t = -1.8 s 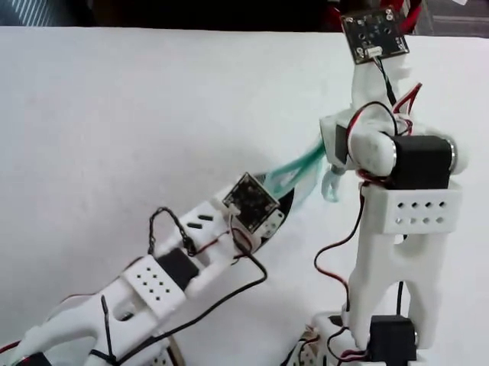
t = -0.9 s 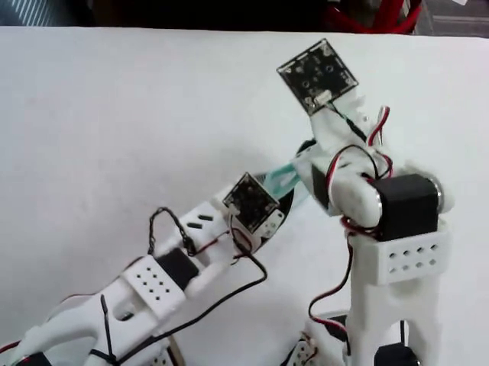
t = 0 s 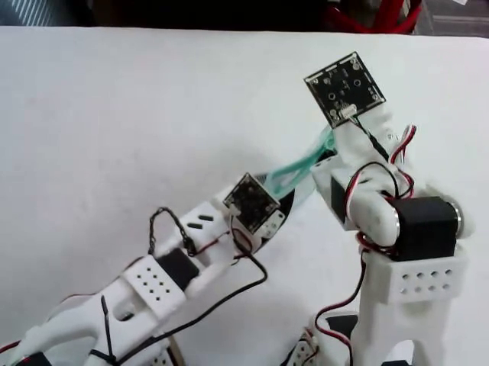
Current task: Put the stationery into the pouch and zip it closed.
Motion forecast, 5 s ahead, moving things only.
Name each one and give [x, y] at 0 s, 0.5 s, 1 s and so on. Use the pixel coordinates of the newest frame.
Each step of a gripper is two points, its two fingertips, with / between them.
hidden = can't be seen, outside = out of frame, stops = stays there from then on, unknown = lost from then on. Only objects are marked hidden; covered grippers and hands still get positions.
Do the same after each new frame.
left gripper: [290, 178]/[295, 183] [289, 177]/[294, 182] [288, 175]/[293, 181] [293, 176]/[299, 182] [295, 177]/[301, 183] [296, 176]/[302, 182] [297, 177]/[303, 183] [298, 179]/[305, 184] [300, 180]/[306, 186] stops
right gripper: [333, 146]/[342, 141] [343, 141]/[352, 139] [336, 137]/[345, 134] [310, 155]/[331, 144] [339, 159]/[371, 150] [346, 156]/[379, 149] [333, 155]/[361, 148] [333, 155]/[357, 149] [332, 155]/[354, 150] [318, 164]/[335, 157] [290, 183]/[302, 173]

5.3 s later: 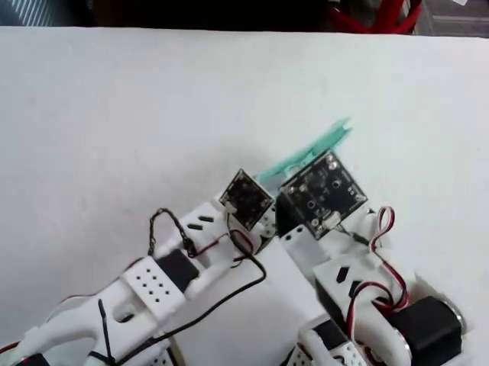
clear pouch with teal zipper: [295, 171] [290, 165] [286, 160] [280, 155] [274, 150] [270, 146] [270, 146] [271, 150] [273, 153] stops
left gripper: [300, 182]/[306, 188] [292, 175]/[298, 180] [284, 168]/[290, 172] [278, 162]/[284, 166] [272, 156]/[277, 160] [267, 152]/[272, 155] [267, 152]/[272, 155] [269, 156]/[274, 159] [270, 159]/[276, 163] stops
right gripper: [280, 192]/[292, 184] [269, 215]/[279, 205] [258, 237]/[267, 226] [256, 221]/[273, 204] [253, 205]/[280, 181] [251, 191]/[284, 162] [247, 187]/[279, 159] [252, 189]/[285, 162] [257, 192]/[291, 165] [260, 193]/[295, 166] [256, 192]/[278, 172]

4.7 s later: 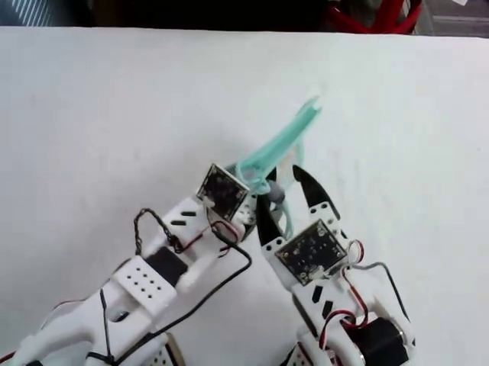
clear pouch with teal zipper: [273, 156] [270, 154] [280, 162] [214, 114] [206, 99] [238, 126] [241, 162] [249, 186] [254, 196] stops
left gripper: [270, 162]/[276, 166] [268, 161]/[274, 165] [280, 167]/[286, 171] [213, 118]/[218, 121] [208, 95]/[213, 98] [243, 116]/[248, 120] [274, 151]/[279, 156] [264, 170]/[289, 211] [210, 152]/[238, 190] [188, 157]/[206, 183] [176, 169]/[182, 185]
right gripper: [258, 193]/[293, 165] [255, 191]/[268, 177] [255, 240]/[264, 235] [321, 208]/[328, 205] [350, 194]/[356, 194] [348, 201]/[355, 200] stops

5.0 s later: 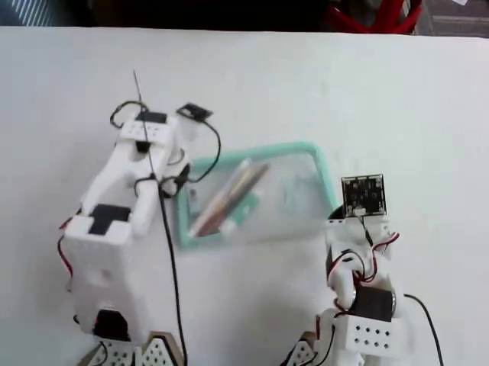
clear pouch with teal zipper: [257, 194] [257, 194] [257, 194] [258, 194] [258, 194] [251, 177] stops
white pen: [219, 197] [220, 196] [220, 195] [221, 194] [221, 194] [217, 175] [216, 170] stops
brown pen: [233, 200] [234, 199] [234, 198] [235, 197] [235, 197] [230, 179] [228, 174] stops
green and white glue stick: [241, 211] [242, 210] [243, 209] [243, 208] [243, 208] [236, 189] [235, 185] stops
small pale blue eraser: [193, 196] [194, 194] [195, 192] [196, 191] [196, 191] [193, 168] [192, 162] stops
left gripper: [176, 169]/[182, 185] [155, 167]/[161, 177] [135, 165]/[141, 169] [120, 166]/[126, 165] [128, 174]/[133, 174] [143, 178]/[147, 178] [148, 172]/[153, 172] [106, 155]/[111, 156] [113, 164]/[118, 164] [135, 195]/[139, 196] [143, 224]/[148, 226]
right gripper: [348, 203]/[354, 202] [315, 214]/[320, 212] [282, 225]/[287, 222] [252, 232]/[256, 228] [230, 224]/[235, 220] [214, 194]/[219, 191] [270, 164]/[275, 161] [355, 182]/[361, 181] [357, 187]/[364, 186] [338, 203]/[344, 202] [337, 224]/[342, 224]

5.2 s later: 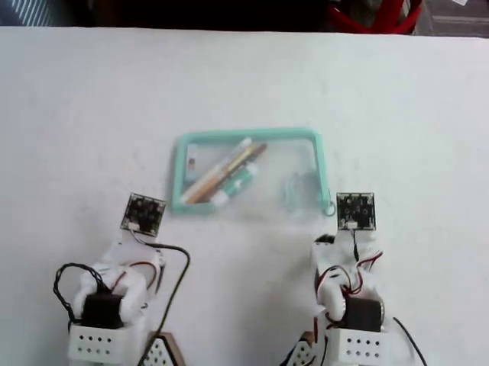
left gripper: [144, 233]/[148, 235] [136, 239]/[141, 241] stops
right gripper: [342, 231]/[347, 231] [341, 243]/[346, 243] stops

